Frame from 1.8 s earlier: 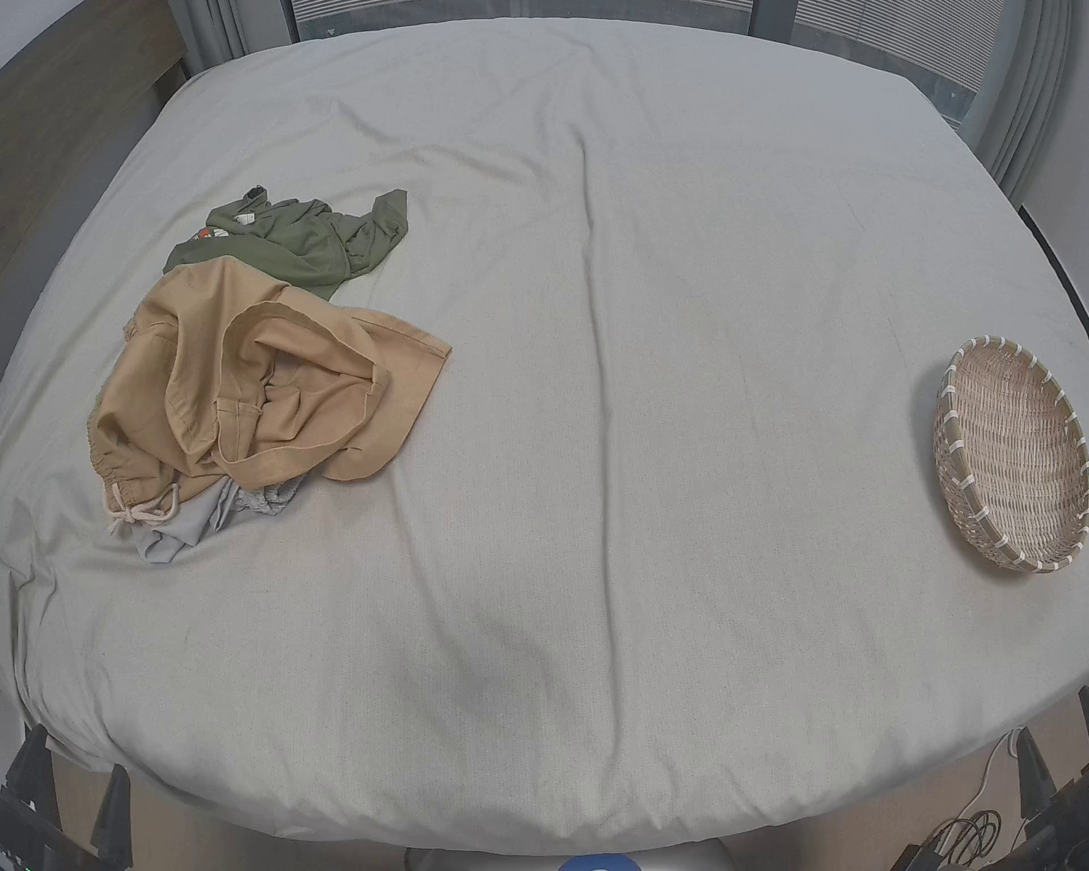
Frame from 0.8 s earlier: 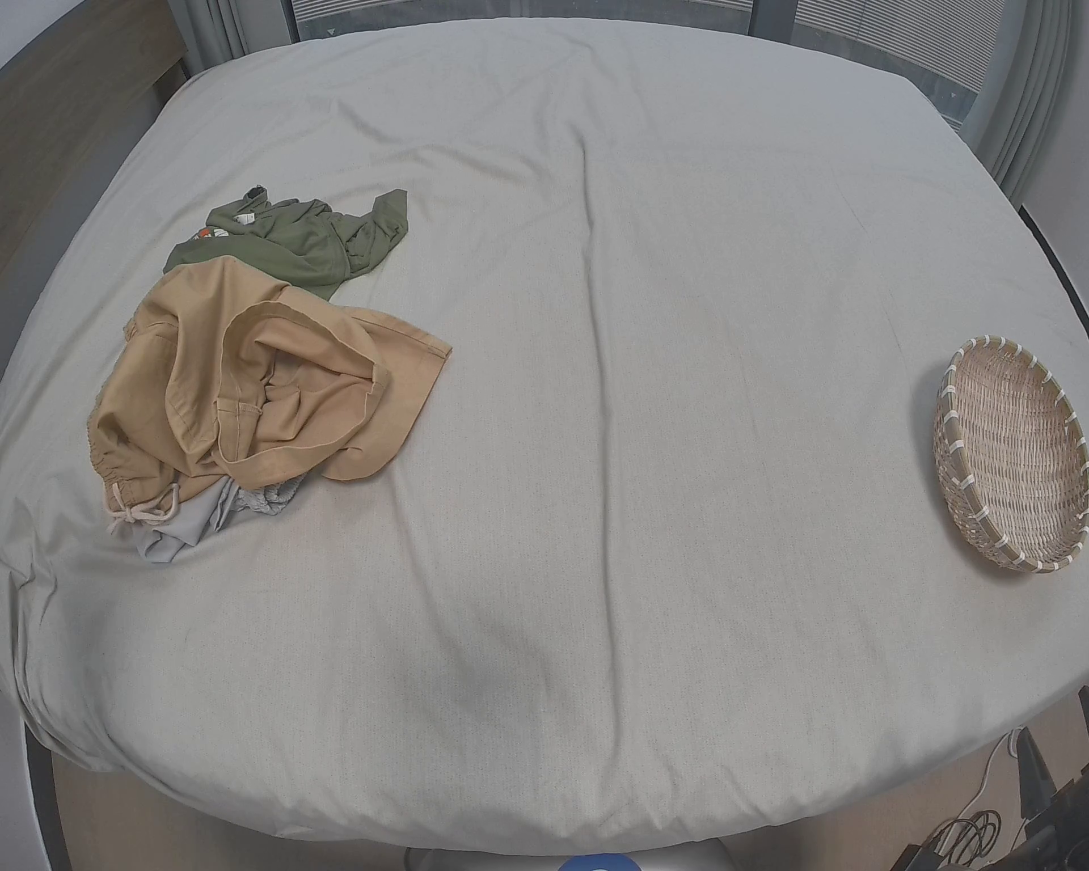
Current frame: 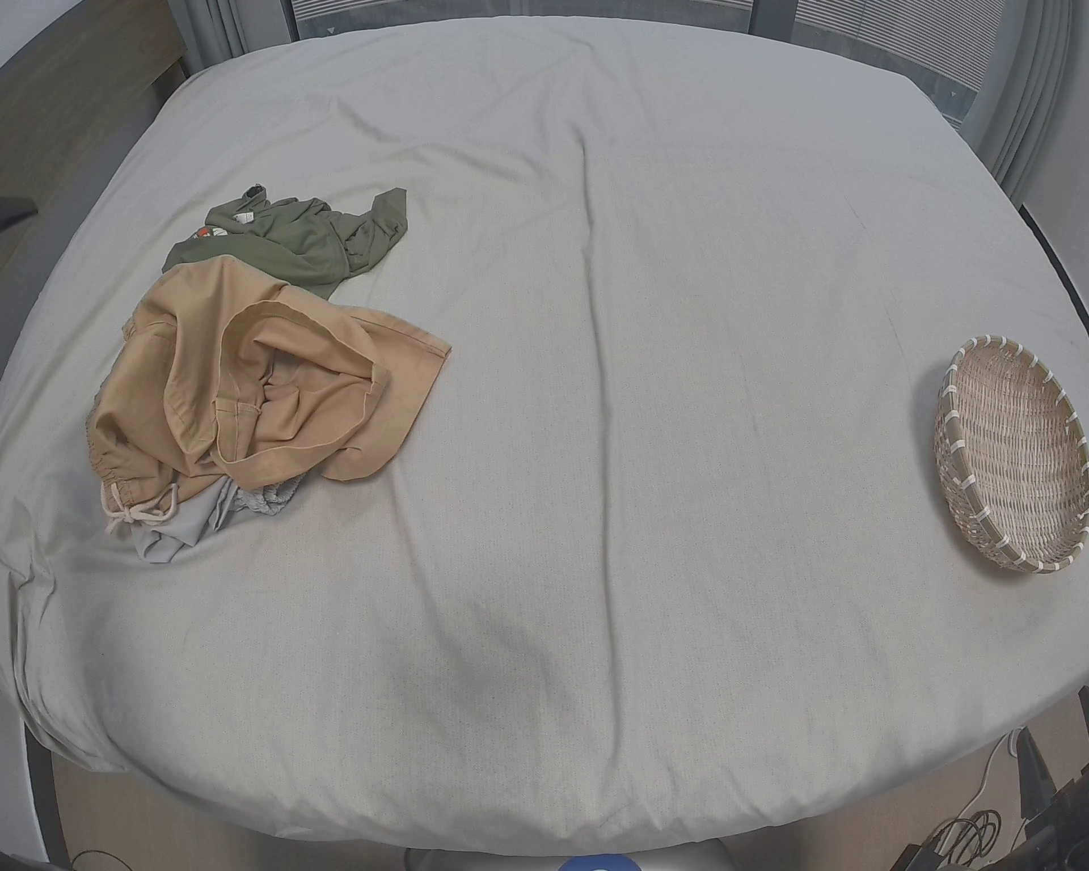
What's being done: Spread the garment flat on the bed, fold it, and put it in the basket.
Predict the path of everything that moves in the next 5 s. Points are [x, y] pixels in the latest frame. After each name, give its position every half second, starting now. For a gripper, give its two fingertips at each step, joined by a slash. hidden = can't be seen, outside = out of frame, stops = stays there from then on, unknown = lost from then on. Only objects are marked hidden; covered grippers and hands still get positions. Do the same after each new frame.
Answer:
robot's left gripper: outside/[32, 208] [17, 398]/[42, 316] [64, 401]/[78, 316] [100, 398]/[114, 317] [118, 341]/[118, 336] [183, 337]/[184, 331] [181, 433]/[206, 349] [184, 427]/[212, 341] [209, 414]/[239, 336] [230, 395]/[248, 349] [213, 321]/[214, 316]

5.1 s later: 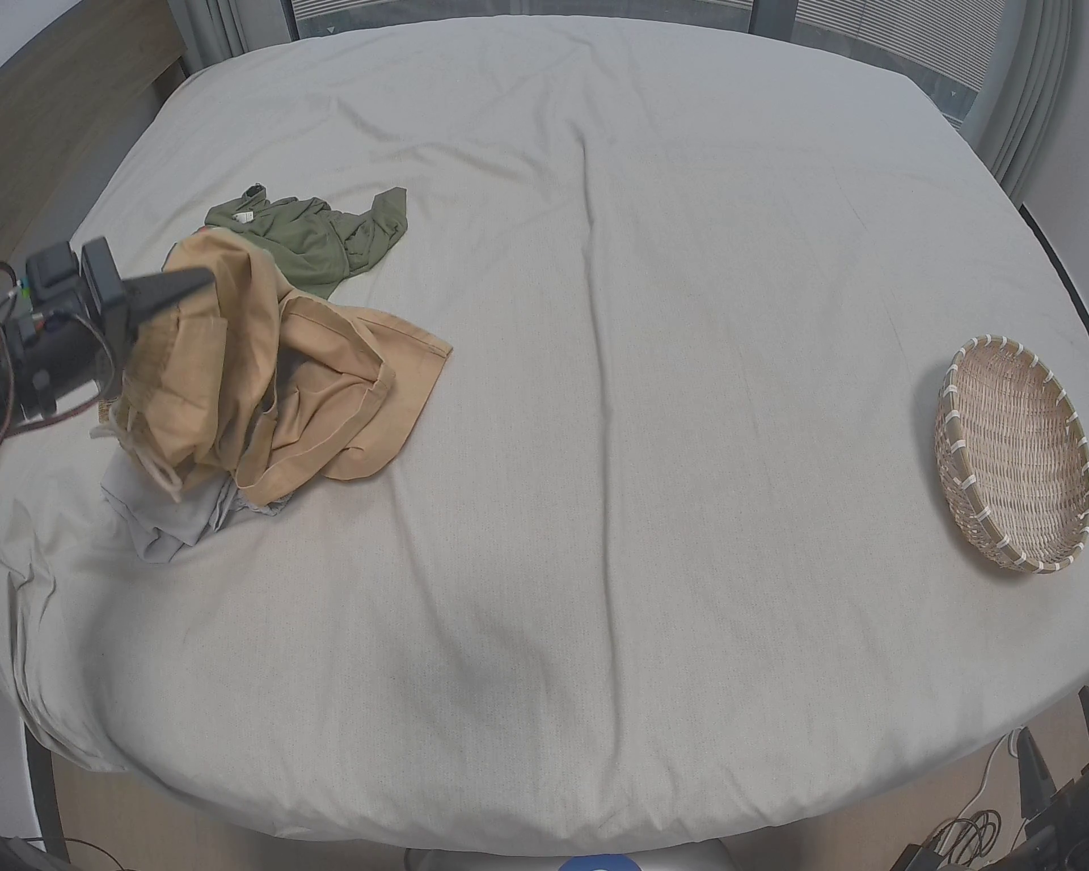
tan drawstring shorts: [267, 373] [298, 255] [349, 255] [386, 305] [369, 298] [386, 299] [402, 286] [424, 283] stops
robot's left gripper: [207, 280]/[208, 274] outside outside outside outside outside outside outside outside outside outside
robot's right gripper: [1028, 724]/[1085, 686] [1028, 725]/[1084, 686] [1028, 725]/[1084, 686] [1028, 725]/[1085, 686] [1031, 722]/[1086, 685] outside [930, 551]/[920, 555] [656, 689]/[676, 671] [526, 702]/[559, 689] [474, 654]/[516, 650] [472, 574]/[516, 578]

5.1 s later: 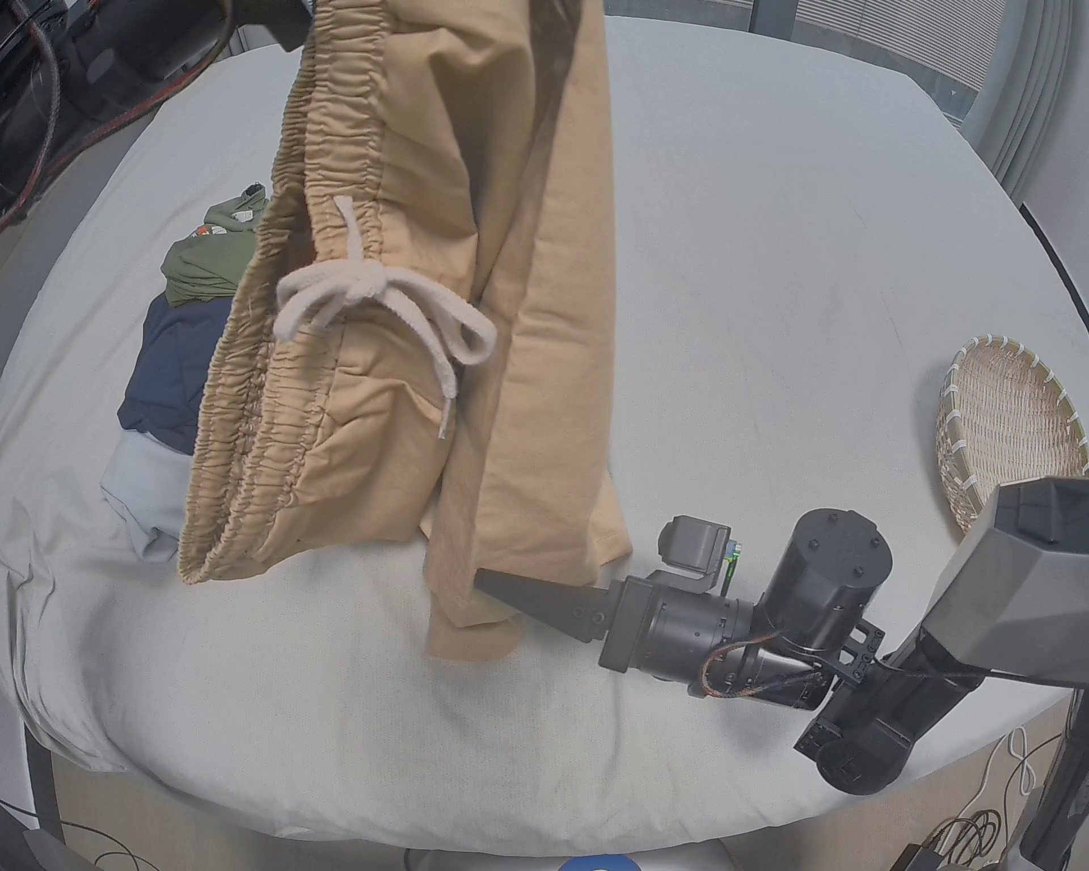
tan drawstring shorts: [425, 282] [432, 296] [448, 337] [477, 417] [505, 498] [507, 515] [507, 515] [506, 515] [505, 517] [506, 492] [534, 418]
robot's left gripper: outside outside outside [366, 128]/[367, 121] [343, 350]/[343, 347] [341, 402]/[342, 400] [342, 401]/[342, 399] [344, 402]/[344, 400] [343, 404]/[344, 401] [320, 340]/[320, 337] [317, 224]/[318, 222]
robot's right gripper: [477, 573]/[521, 577] [552, 569]/[571, 572] [647, 511]/[648, 511] [880, 382]/[878, 385] [818, 426]/[817, 431] [775, 470]/[776, 511] [733, 487]/[739, 520] [720, 466]/[725, 497] [712, 487]/[713, 490] [741, 468]/[741, 470] [874, 333]/[874, 336]

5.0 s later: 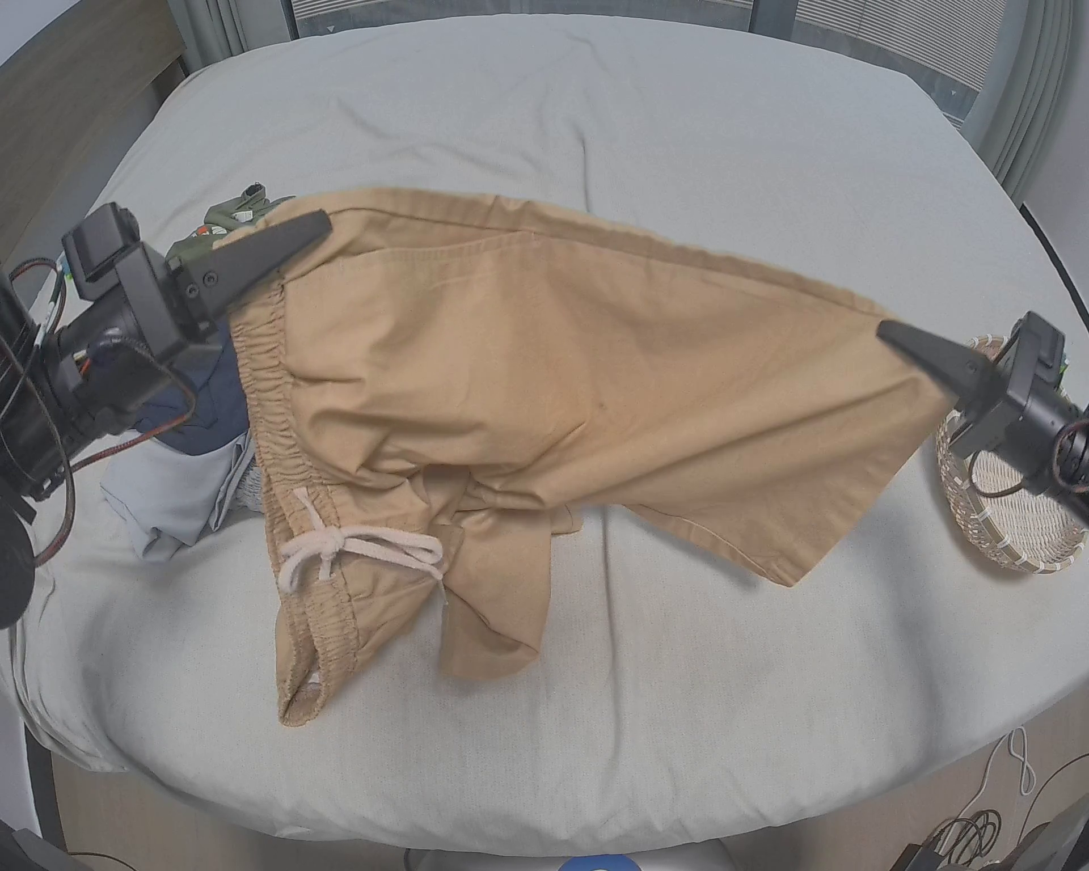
tan drawstring shorts: [536, 413] [599, 264] [638, 221] [652, 221] [607, 292] [575, 349] [578, 333] [575, 348] [568, 375] [563, 398] [563, 400]
robot's left gripper: [318, 216]/[319, 213] outside outside outside [234, 95]/[233, 90] [243, 211]/[243, 207] [331, 101]/[332, 97] [394, 103]/[399, 96] [385, 168]/[413, 127] [331, 211]/[358, 170] [288, 291]/[309, 242]
robot's right gripper: [883, 323]/[882, 325] [992, 108]/[991, 112] outside outside [1017, 142]/[1016, 145] [942, 215]/[941, 217] [876, 183]/[876, 185] [828, 171]/[831, 181] [830, 186]/[842, 220] [835, 206]/[843, 242] [804, 327]/[813, 361]

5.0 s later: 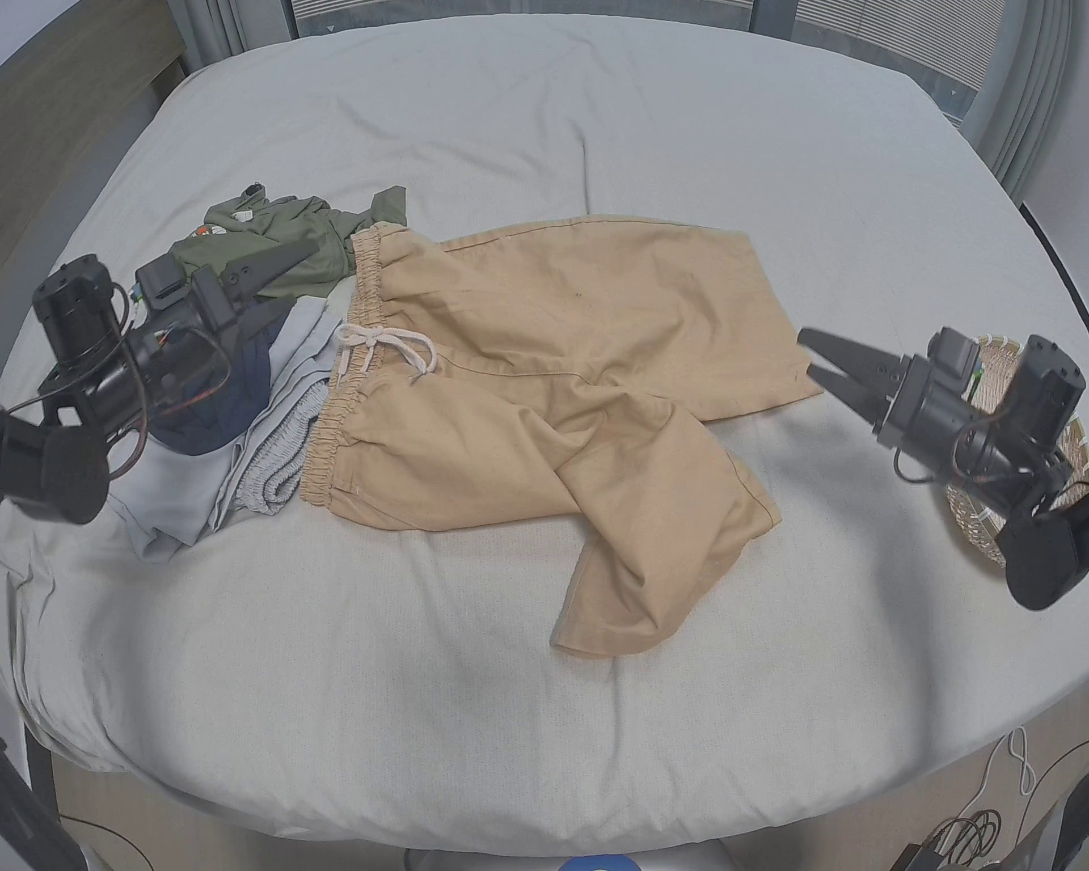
robot's left gripper: [288, 291]/[309, 242] [245, 375]/[229, 312] [231, 373]/[205, 312] [235, 381]/[207, 322] [234, 396]/[205, 339] [232, 404]/[202, 348] [232, 406]/[202, 350] [233, 414]/[204, 358] [234, 419]/[205, 365] [227, 414]/[196, 360] [224, 414]/[193, 360]
robot's right gripper: [804, 327]/[813, 361] [749, 588]/[771, 578] [762, 540]/[790, 529] [716, 530]/[743, 511] [737, 553]/[752, 534] [729, 568]/[750, 551] [775, 530]/[776, 529] [855, 429]/[856, 430] [824, 481]/[844, 490] [740, 557]/[769, 552] [682, 568]/[716, 554]

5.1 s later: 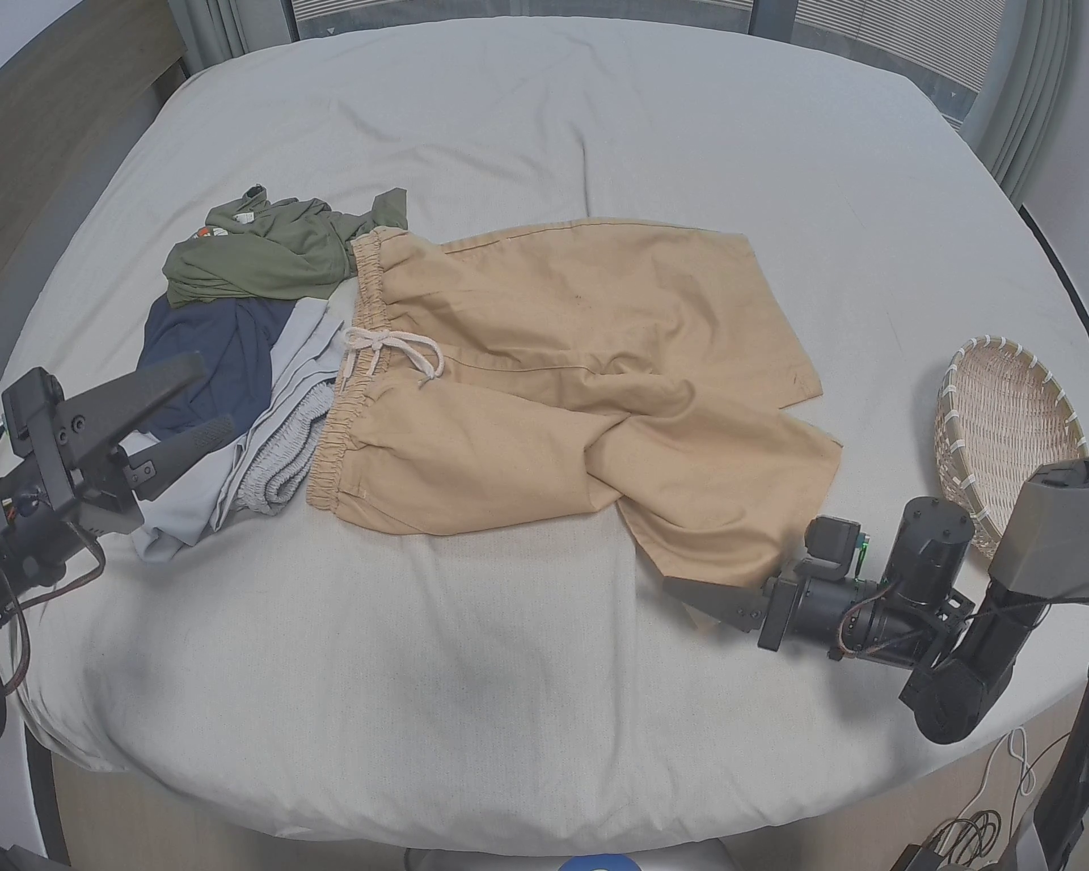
tan drawstring shorts: [577, 393] [577, 393] [577, 393] [577, 393] [579, 396] [581, 398] [583, 398] [584, 398] [583, 399] [581, 407] [577, 435]
robot's left gripper: [223, 415]/[191, 361] [218, 422]/[184, 370] [217, 424]/[181, 373] [216, 422]/[180, 370] [241, 467]/[227, 425] [271, 544]/[292, 522] [285, 525]/[311, 504] [311, 504]/[332, 478] [330, 491]/[339, 482] [327, 498]/[329, 495] [268, 490]/[269, 486]
robot's right gripper: [668, 580]/[703, 563] [685, 619]/[715, 588] [674, 624]/[708, 597] [682, 613]/[692, 607] [692, 625]/[694, 624] [743, 677]/[745, 676] [779, 646]/[781, 645] [783, 641]/[784, 640] [784, 640]/[785, 638] [797, 637]/[798, 636] [784, 702]/[785, 702]

